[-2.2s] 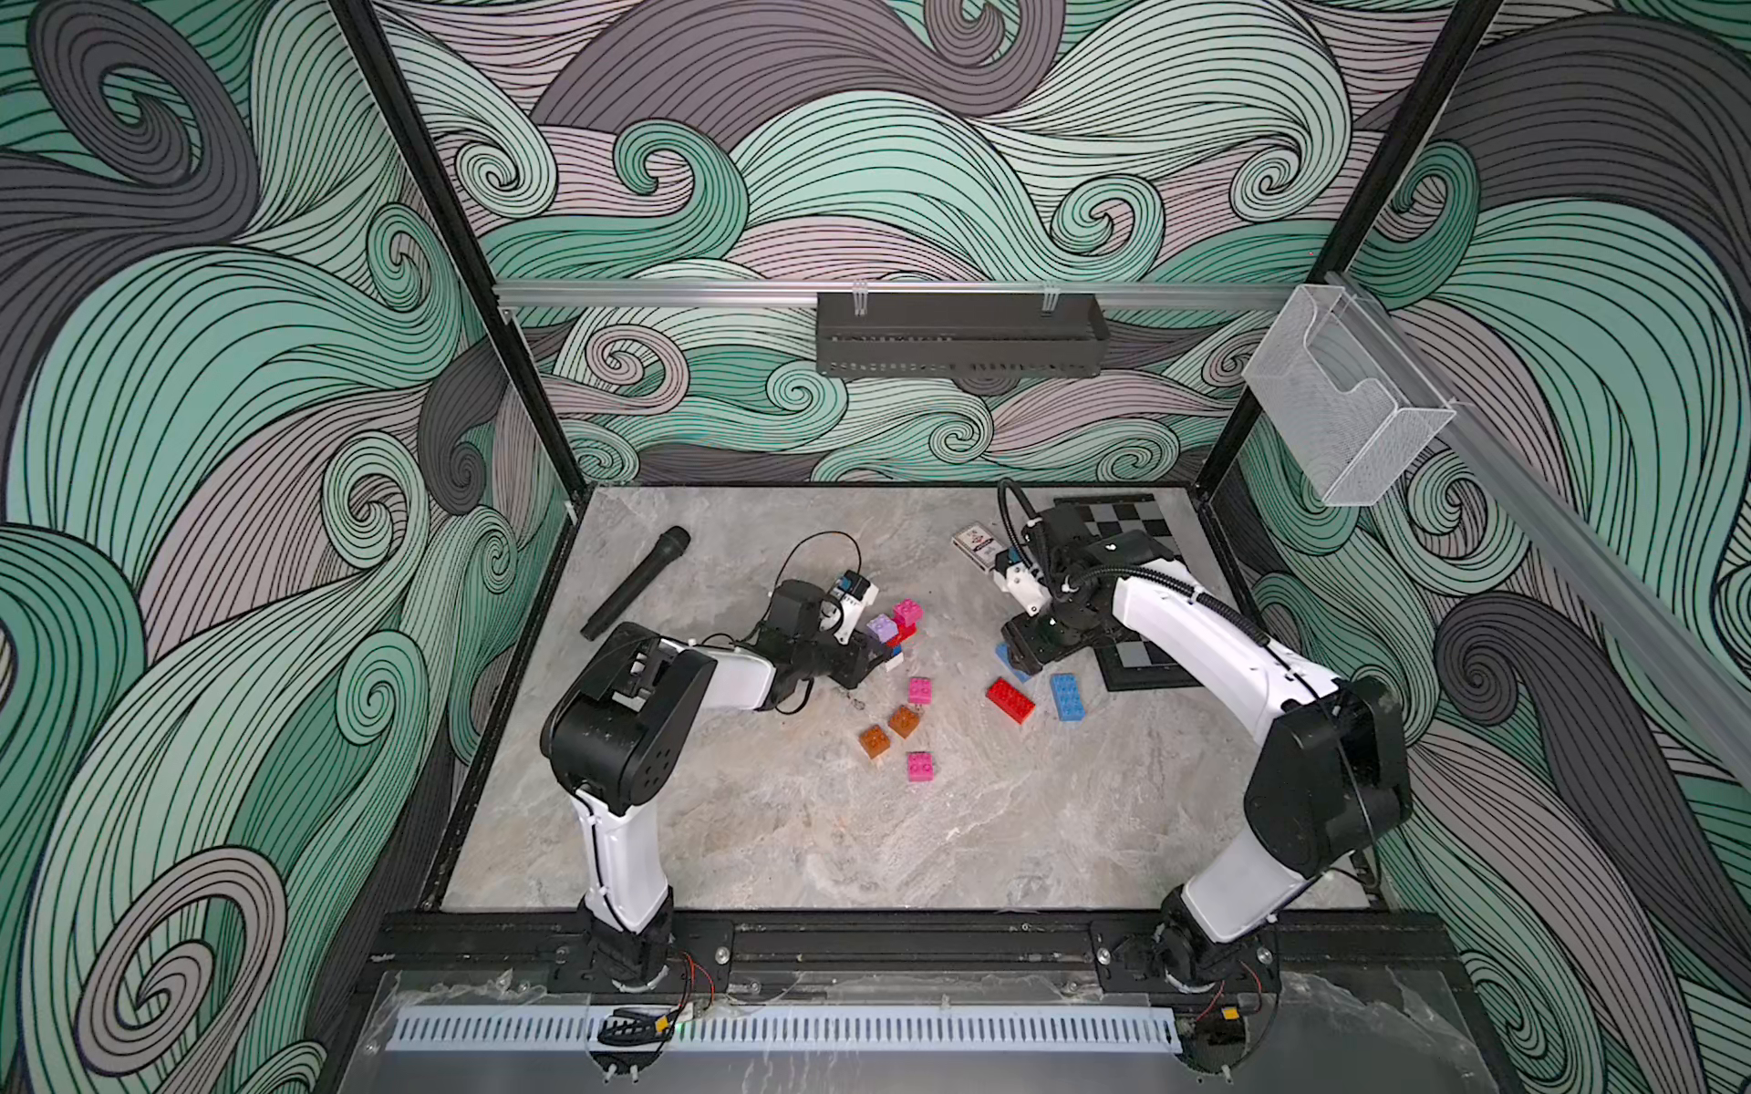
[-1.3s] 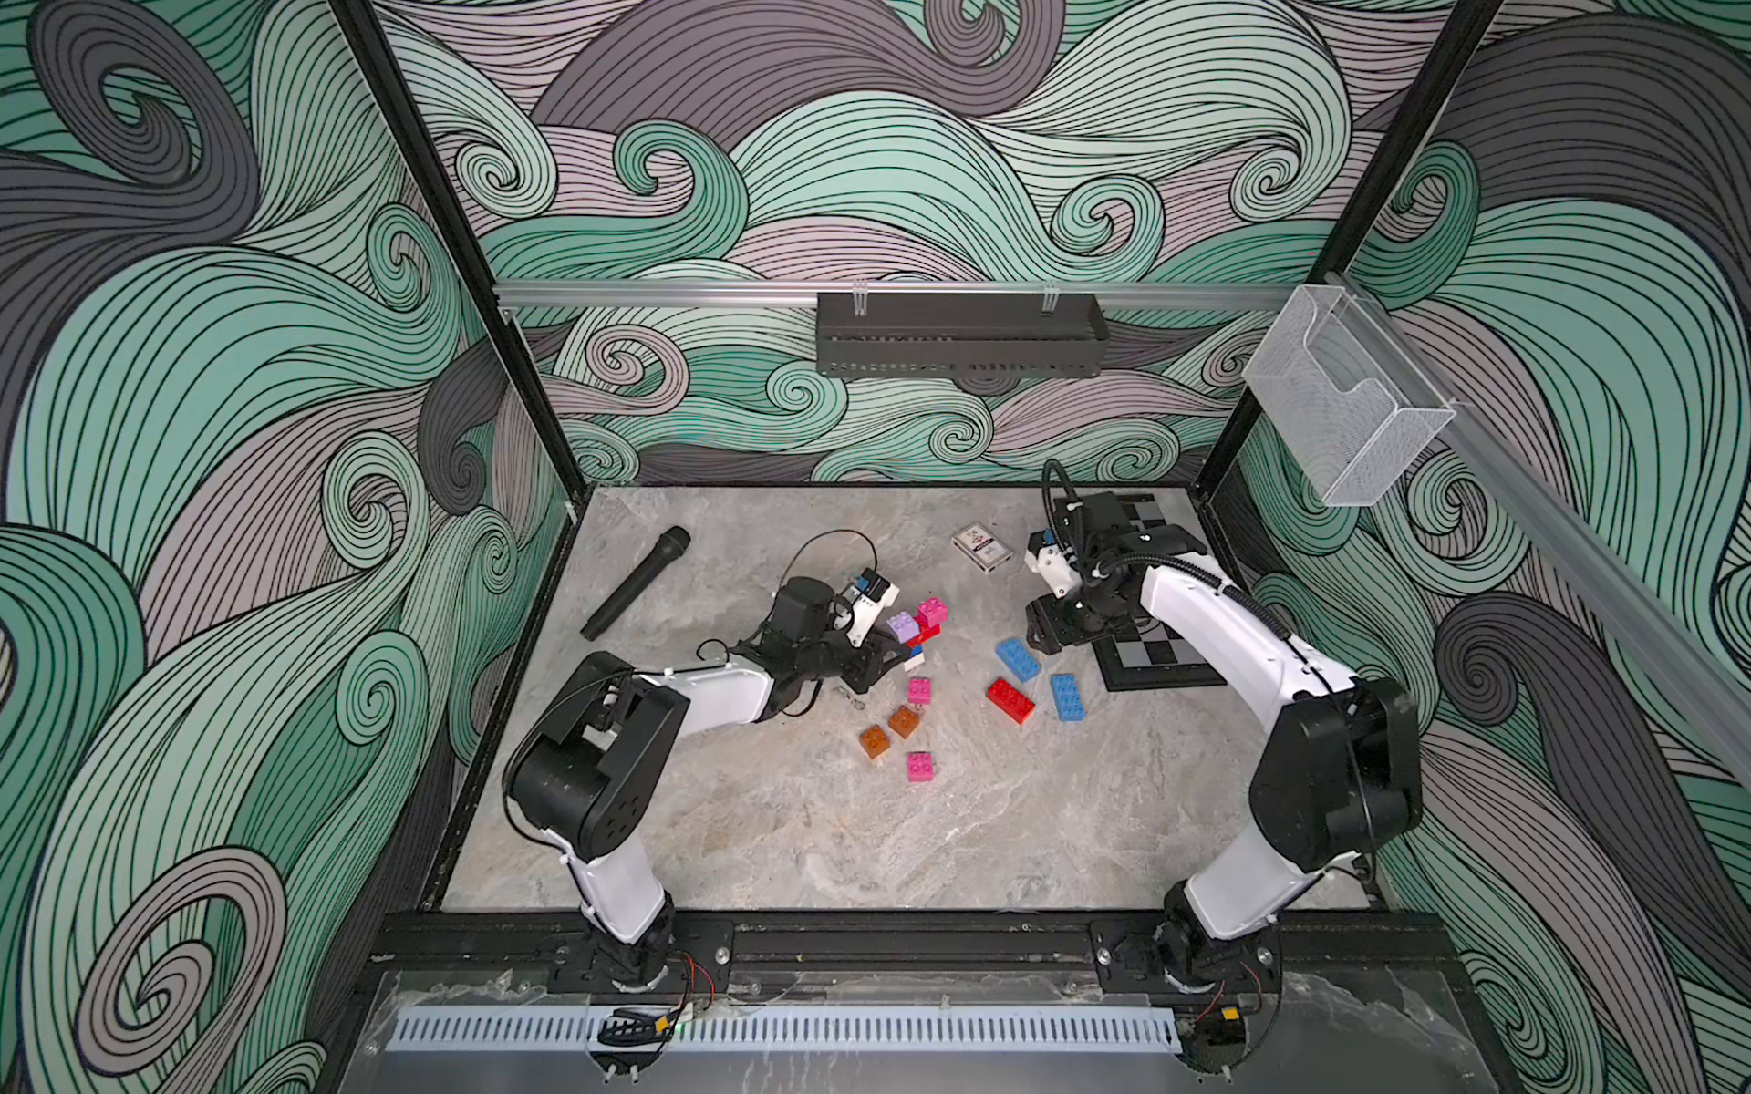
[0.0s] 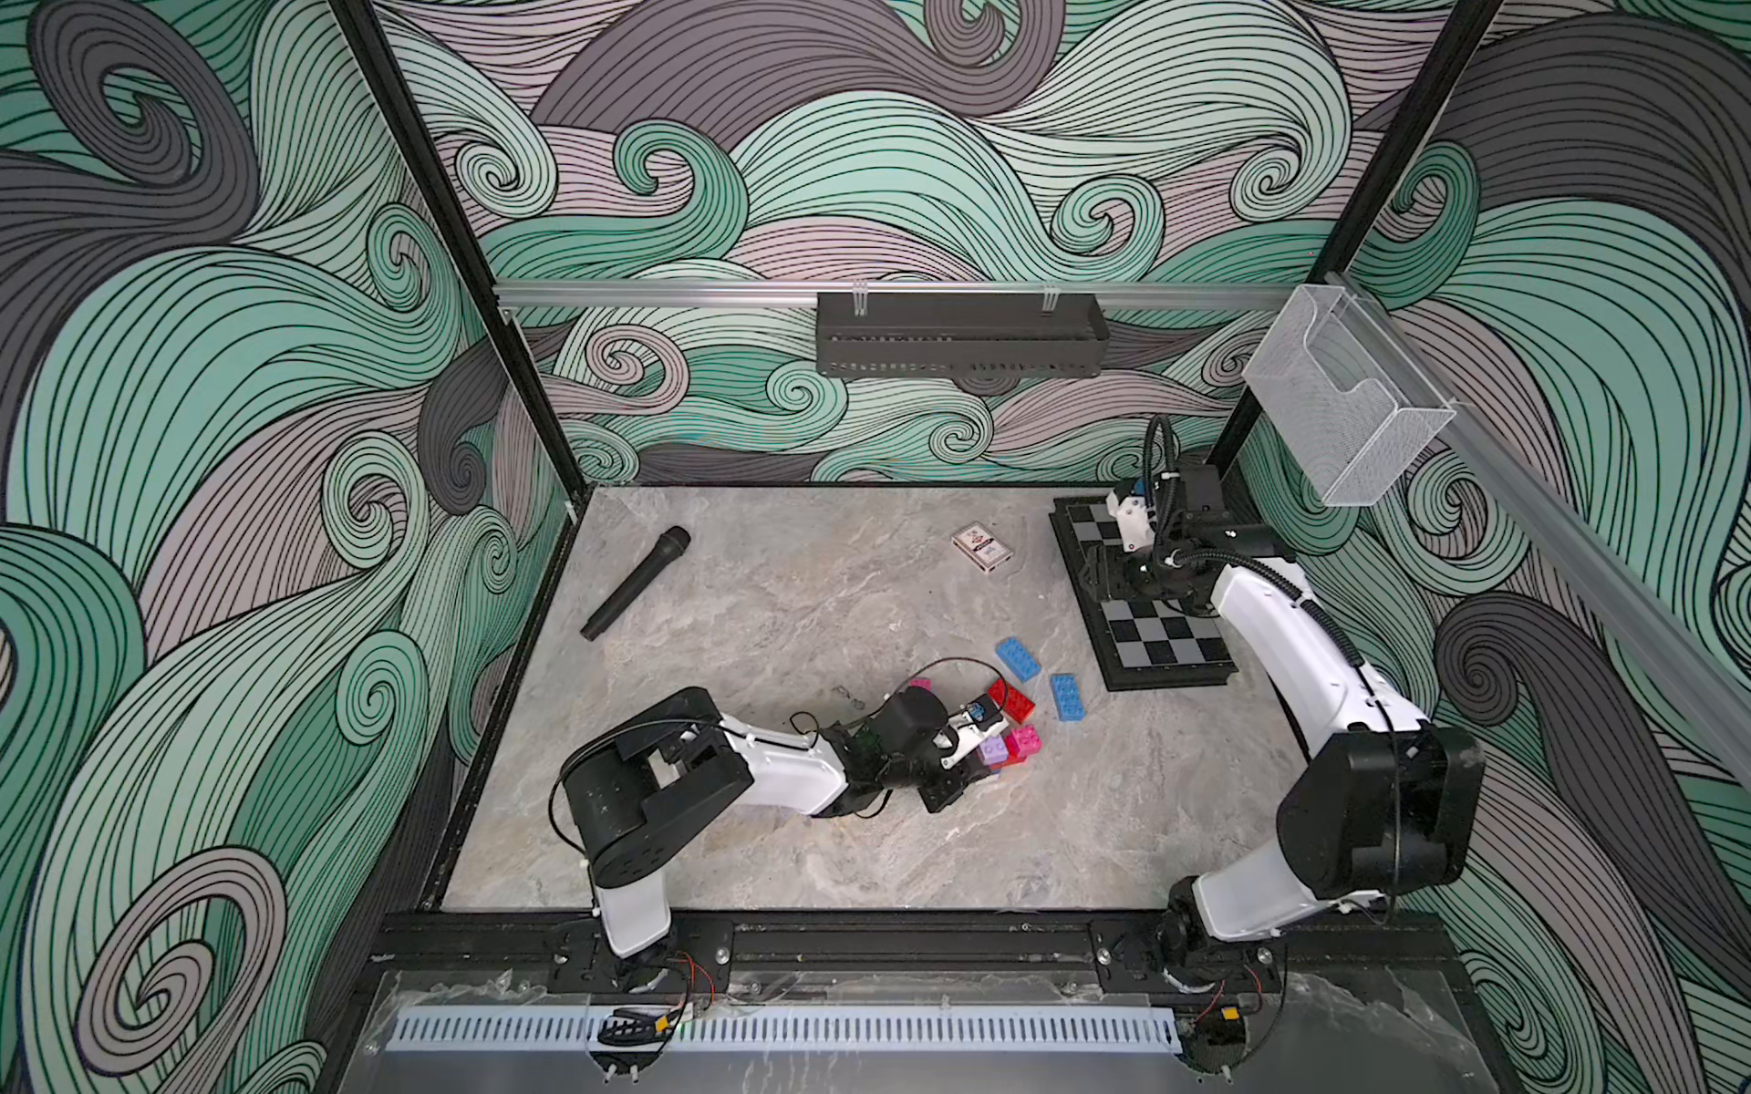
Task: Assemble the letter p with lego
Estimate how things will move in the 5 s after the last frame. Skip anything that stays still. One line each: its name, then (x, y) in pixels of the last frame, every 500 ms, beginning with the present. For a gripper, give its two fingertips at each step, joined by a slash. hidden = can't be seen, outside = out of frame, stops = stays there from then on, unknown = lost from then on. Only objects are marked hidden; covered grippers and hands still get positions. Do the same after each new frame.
long blue lego brick: (1067, 697) (1067, 697) (1067, 697) (1067, 697) (1067, 697) (1067, 697) (1068, 697) (1070, 697) (1065, 660) (1054, 603) (1042, 620)
robot's right gripper: (1083, 579)/(1124, 578) (1086, 576)/(1129, 574) (1086, 577)/(1129, 575) (1084, 577)/(1127, 575) (1083, 579)/(1125, 576) (1060, 659)/(1102, 654) (1051, 698)/(1090, 693) (1057, 704)/(1084, 700) (1062, 692)/(1080, 689) (1055, 606)/(1071, 596) (1056, 628)/(1064, 613)

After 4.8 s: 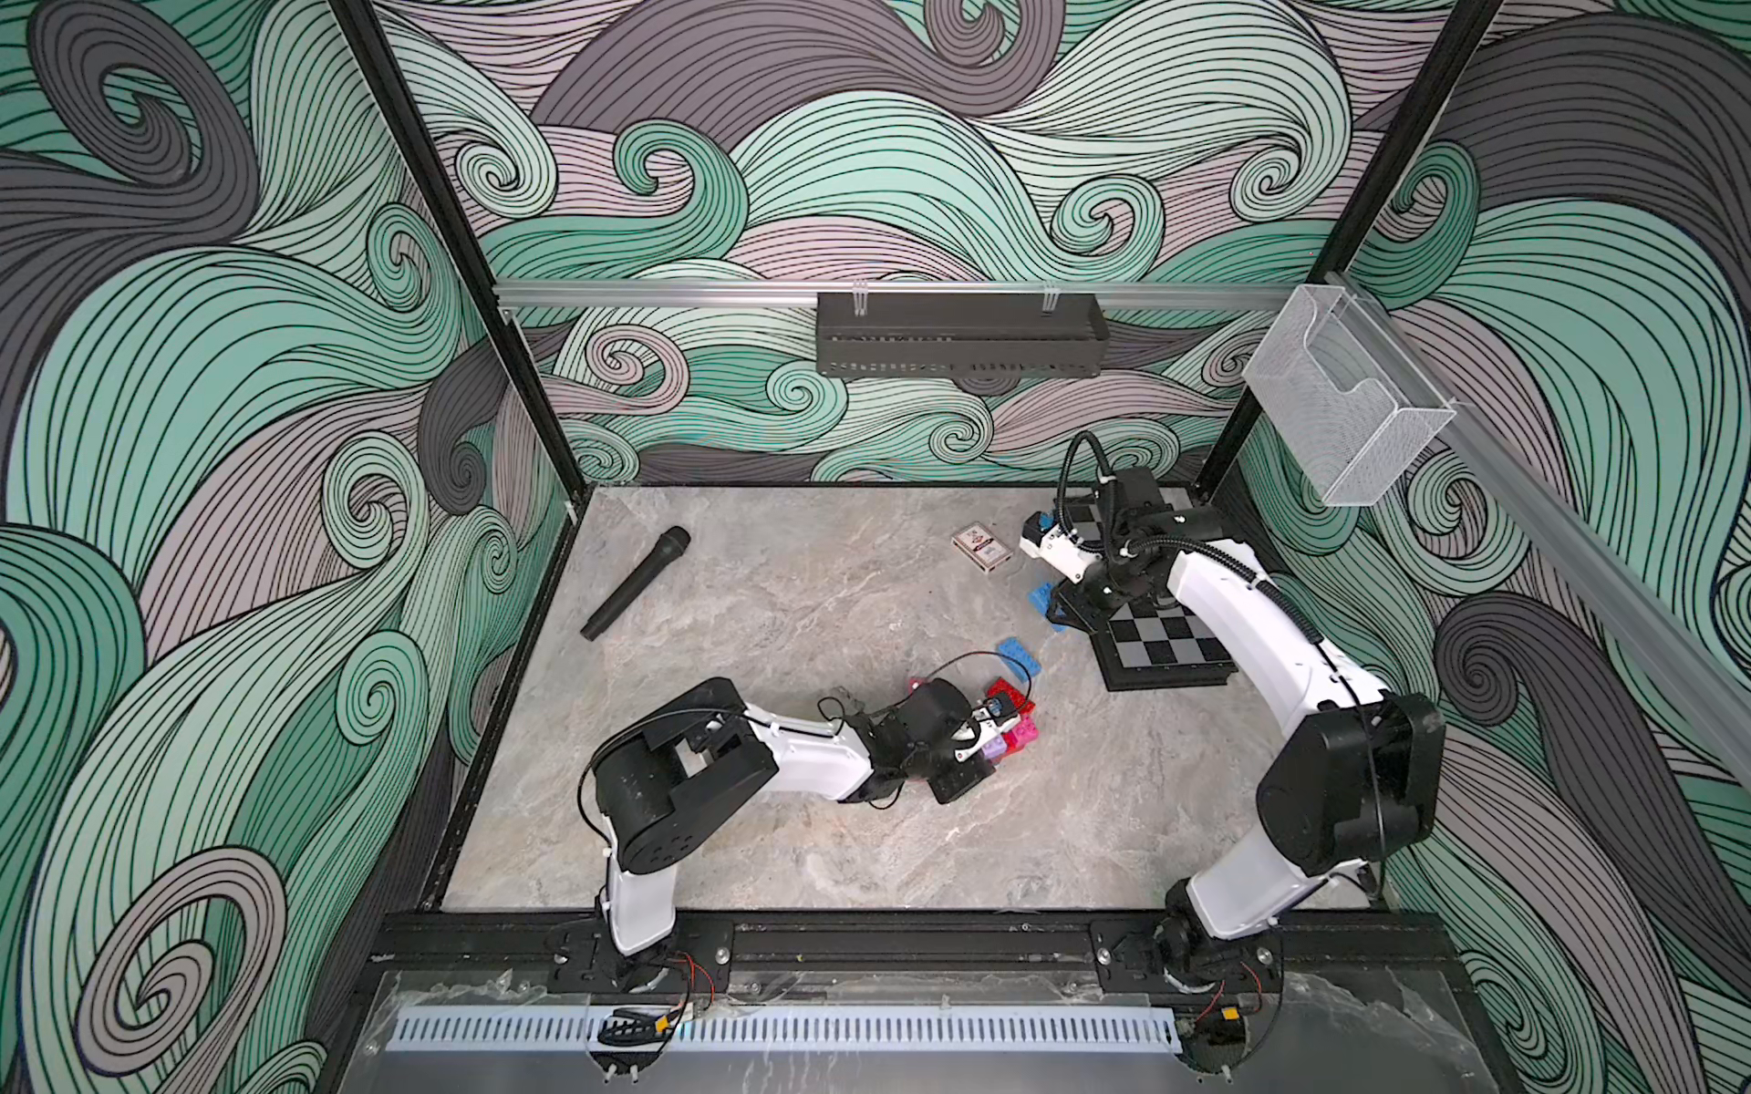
long blue lego brick: (1048, 602) (1033, 648) (1018, 695) (1000, 730) stops
robot's left gripper: (972, 738)/(992, 771) (957, 740)/(977, 775) (934, 727)/(958, 759) (895, 712)/(923, 736) (894, 707)/(923, 730) (896, 709)/(924, 731) (896, 709)/(924, 732) (896, 711)/(924, 734) (895, 711)/(923, 733) (897, 712)/(925, 736) (917, 724)/(943, 755)
robot's right gripper: (1052, 616)/(1065, 604) (1059, 664)/(1061, 644) (1046, 707)/(1039, 686) (1020, 731)/(1010, 710) stops

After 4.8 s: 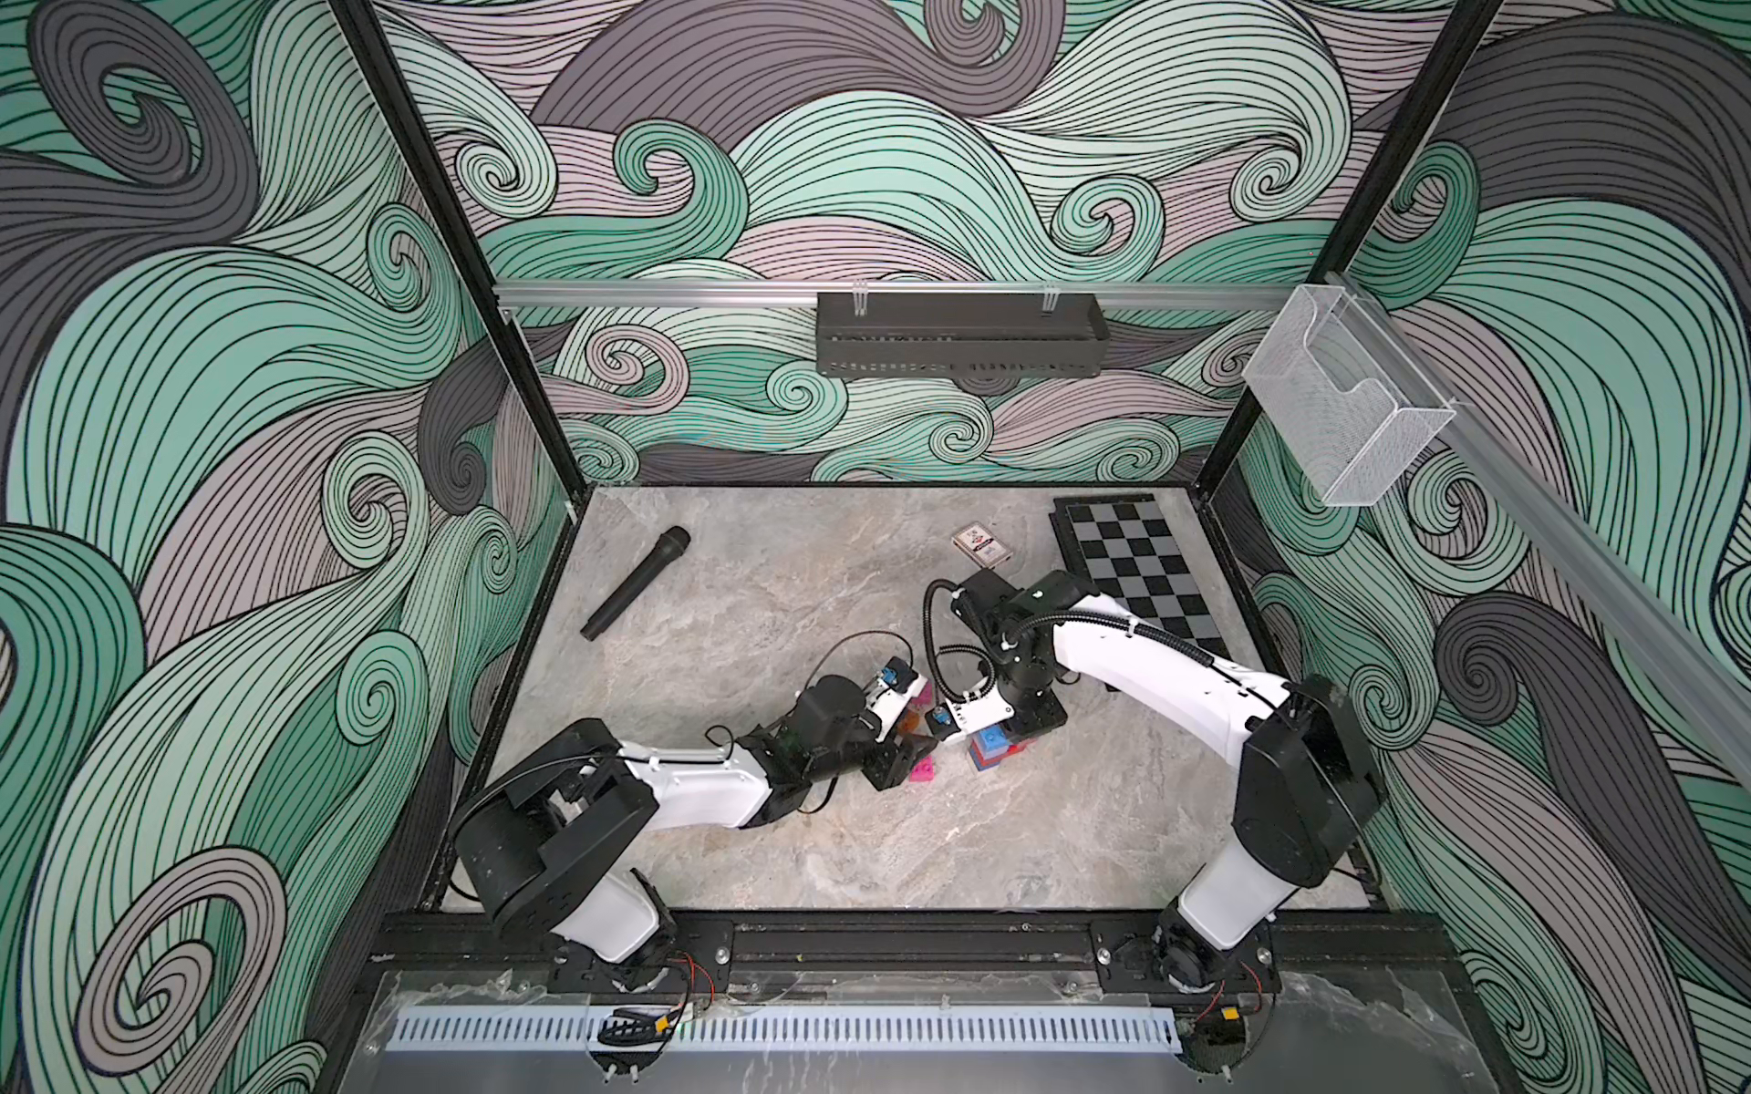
multicolored lego assembly: (996, 747) (1012, 749) (1027, 751) (1034, 752) (1036, 752) (1037, 752) (1018, 736) (994, 716) (959, 707) (943, 717) (944, 726)
long blue lego brick: (993, 736) (1010, 722) (1030, 657) (1038, 612) (1037, 599) (1037, 599) (1045, 598) (1055, 597) (1019, 647) (985, 689) (976, 704)
robot's left gripper: (908, 714)/(935, 743) (924, 724)/(950, 757) (989, 721)/(1006, 763) (1003, 749)/(1010, 793) (1025, 727)/(1031, 771) (1029, 738)/(1034, 781) (1033, 750)/(1036, 771) (999, 729)/(1005, 752) (935, 702)/(946, 724) (928, 715)/(938, 736) (931, 720)/(940, 742)
robot's right gripper: (1016, 739)/(1005, 719) (1030, 720)/(1022, 700) (1056, 651)/(1057, 628) (1041, 625)/(1048, 602) (1042, 613)/(1050, 590) (1041, 614)/(1050, 592) (1041, 615)/(1049, 593) (1065, 608)/(1075, 587) (1027, 667)/(1027, 644) (990, 706)/(986, 684) (987, 725)/(981, 704)

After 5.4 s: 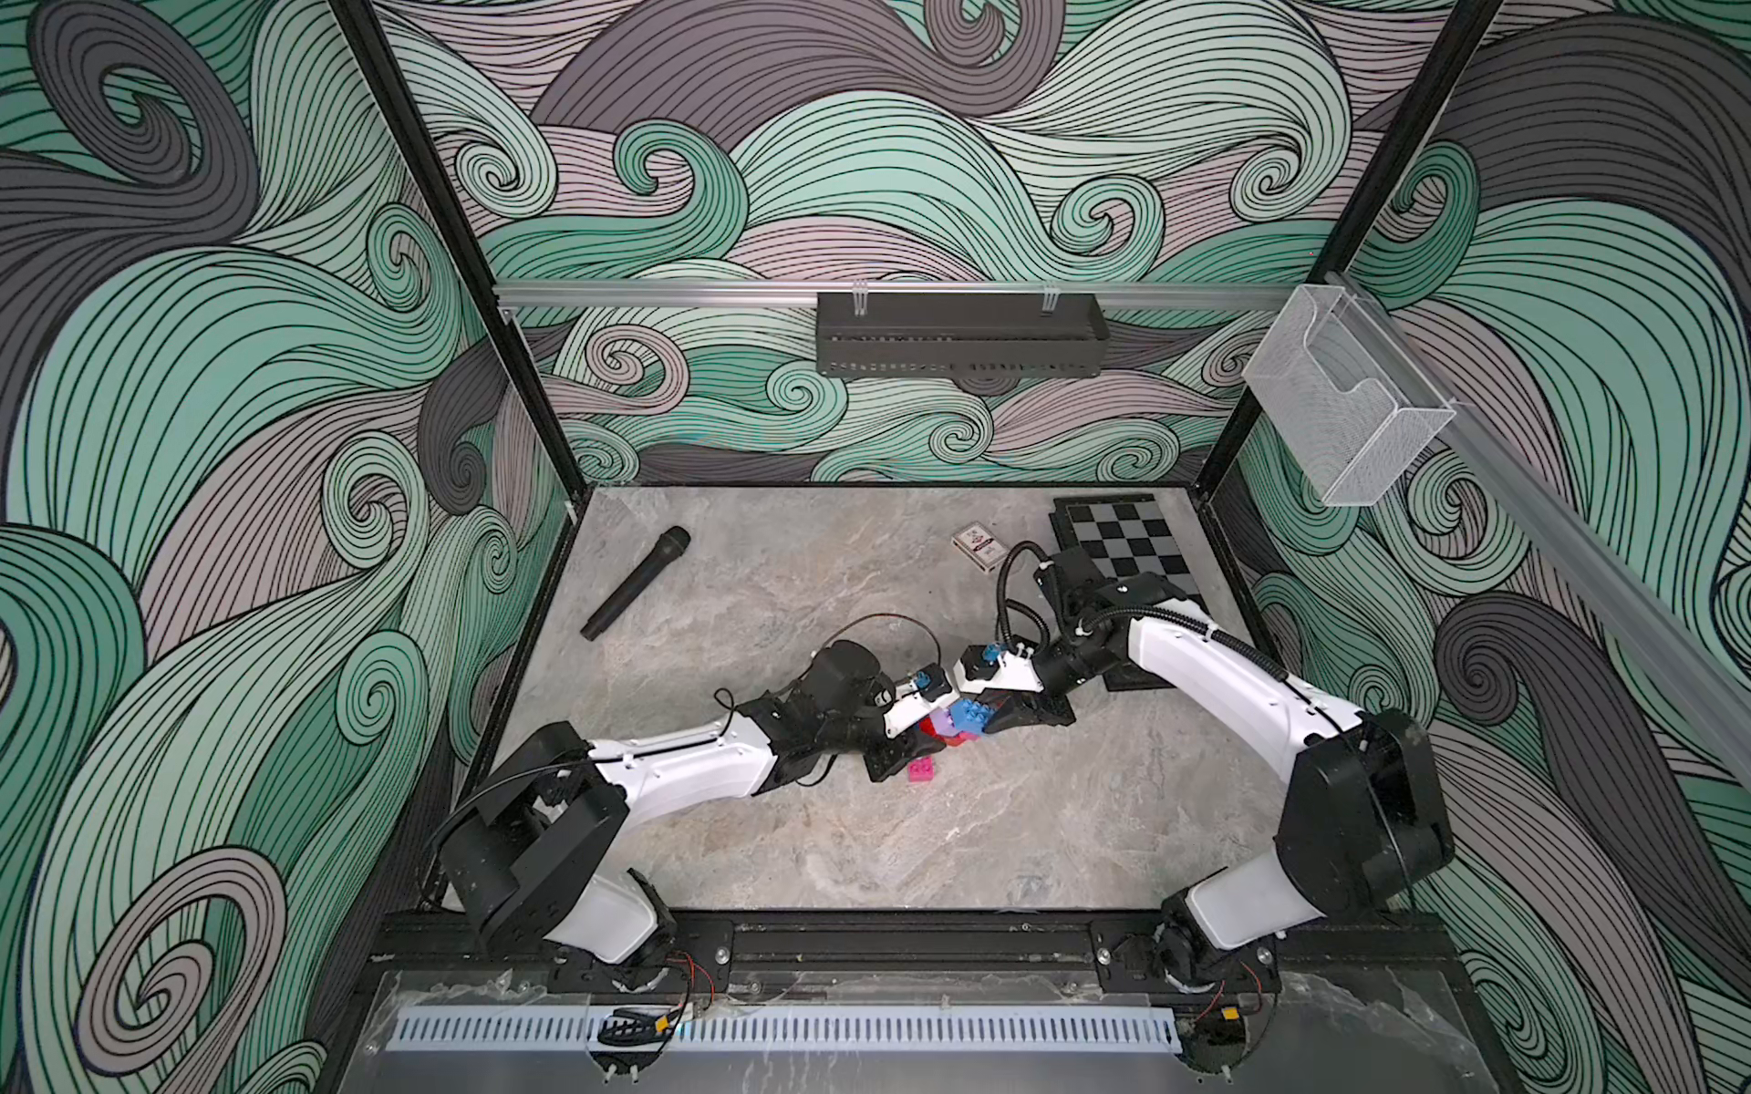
multicolored lego assembly: (944, 728) (944, 728) (944, 728) (944, 728) (943, 728) (949, 726) (963, 722) (1004, 763) (990, 758) stops
long blue lego brick: (971, 717) (967, 714) (965, 714) (963, 714) (963, 711) (974, 692) (996, 662) (1018, 662) (1040, 722) (1017, 732) (996, 735)
robot's left gripper: (933, 722)/(942, 744) (934, 724)/(942, 746) (934, 724)/(942, 746) (932, 725)/(941, 747) (931, 724)/(940, 745) (934, 727)/(942, 749) (951, 722)/(959, 744) (992, 760)/(999, 783) (981, 757)/(987, 780) (970, 752)/(976, 774) (969, 750)/(974, 772)
robot's right gripper: (985, 728)/(978, 708) (981, 727)/(974, 706) (980, 728)/(973, 708) (978, 726)/(971, 706) (976, 724)/(969, 703) (975, 708)/(969, 687) (1001, 680)/(997, 658) (1025, 680)/(1022, 658) (1056, 737)/(1051, 715) (1033, 747)/(1026, 726) (1008, 748)/(1000, 728)

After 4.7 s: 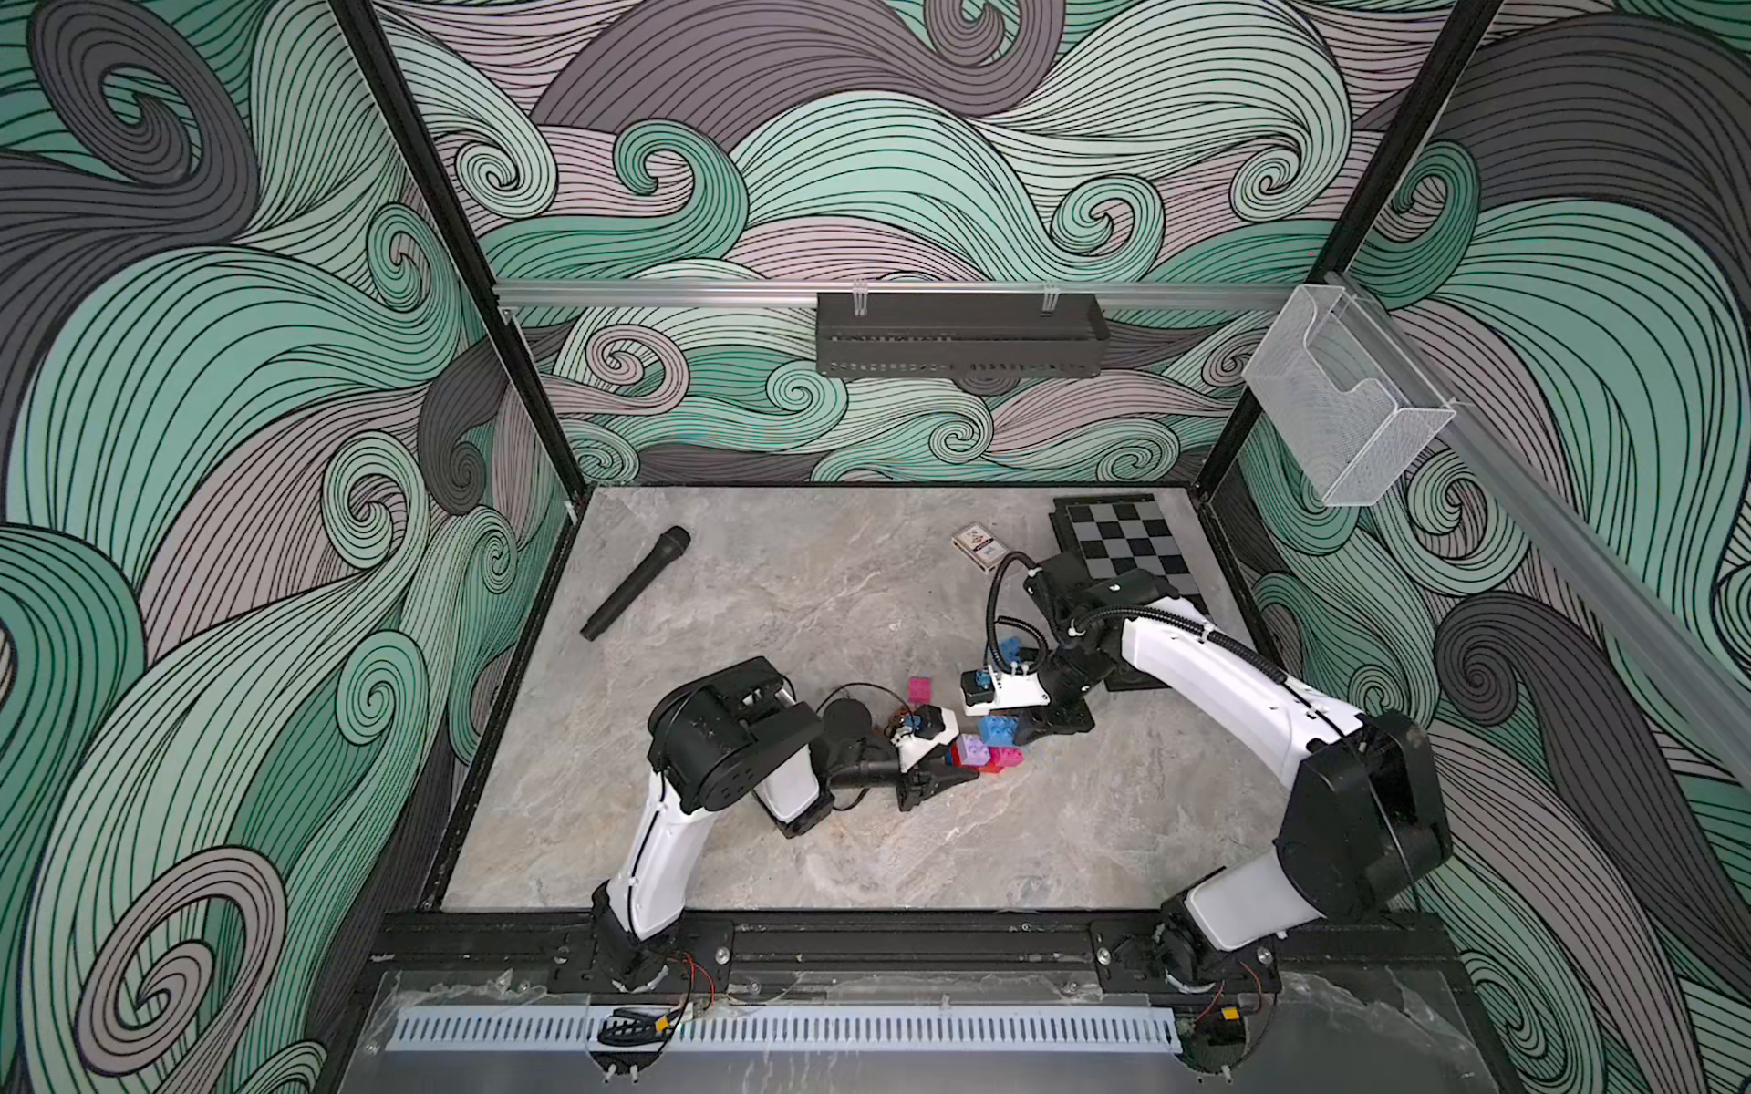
long blue lego brick: (1001, 730) (991, 738) (985, 738) (980, 735) (977, 734) stops
robot's right gripper: (1017, 741)/(1010, 721) (1006, 753)/(998, 732) (1004, 751)/(996, 731) (997, 747)/(990, 727) (995, 745)/(989, 725) (995, 746)/(988, 727) (997, 751)/(989, 733) stops

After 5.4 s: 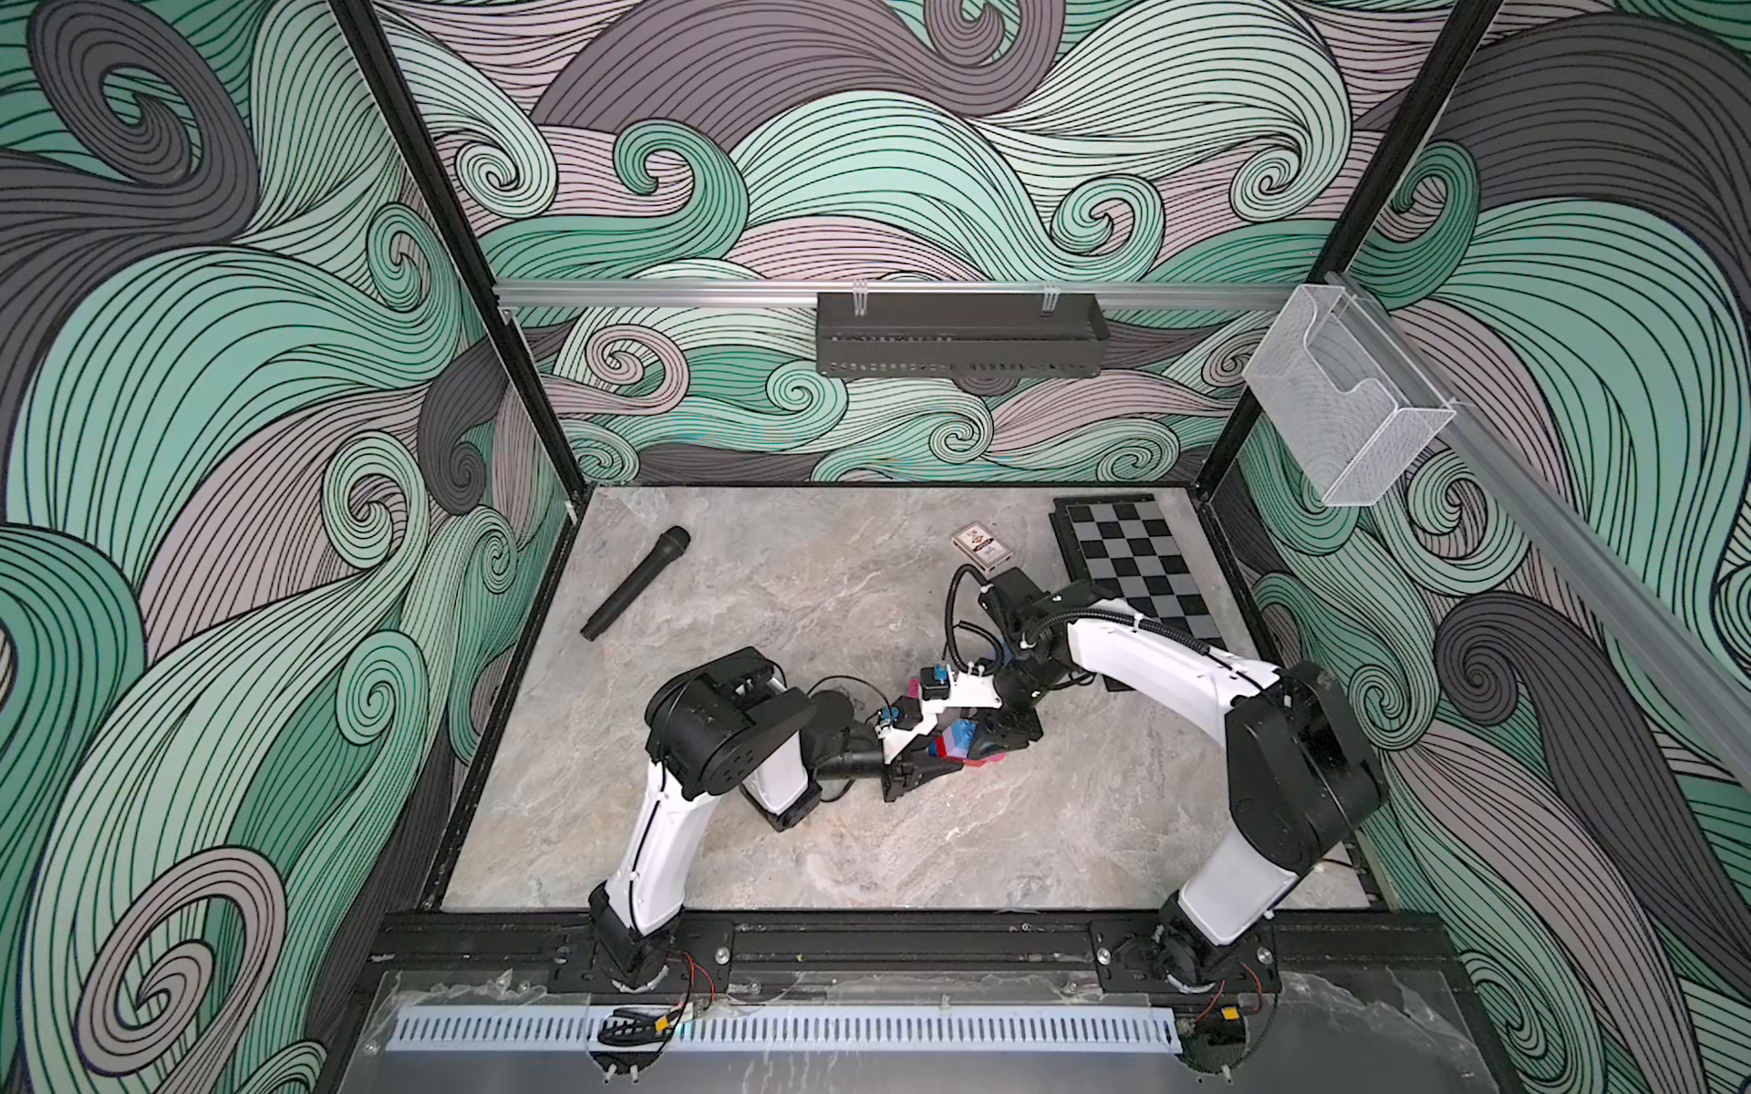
multicolored lego assembly: (960, 749) (971, 747) (992, 647) (919, 556) (917, 577) stops
long blue lego brick: (963, 736) (980, 733) (1003, 628) (923, 530) (918, 555) stops
robot's left gripper: (956, 744)/(961, 766) (962, 743)/(967, 764) (988, 648)/(997, 668) (914, 557)/(926, 555) (913, 591)/(925, 584) (904, 597)/(924, 584) (876, 598)/(919, 576) (785, 541)/(852, 539) (780, 679)/(819, 679) (842, 749)/(881, 746) (835, 747)/(874, 740)
robot's right gripper: (970, 760)/(963, 729) (999, 688)/(1001, 640) (1042, 583)/(1105, 550) (1063, 589)/(1126, 601) (1062, 609)/(1126, 626) (1060, 613)/(1123, 631) (1058, 613)/(1121, 630) (989, 656)/(1050, 645) (968, 704)/(1021, 685) (988, 681)/(1044, 667) (979, 689)/(1036, 676)

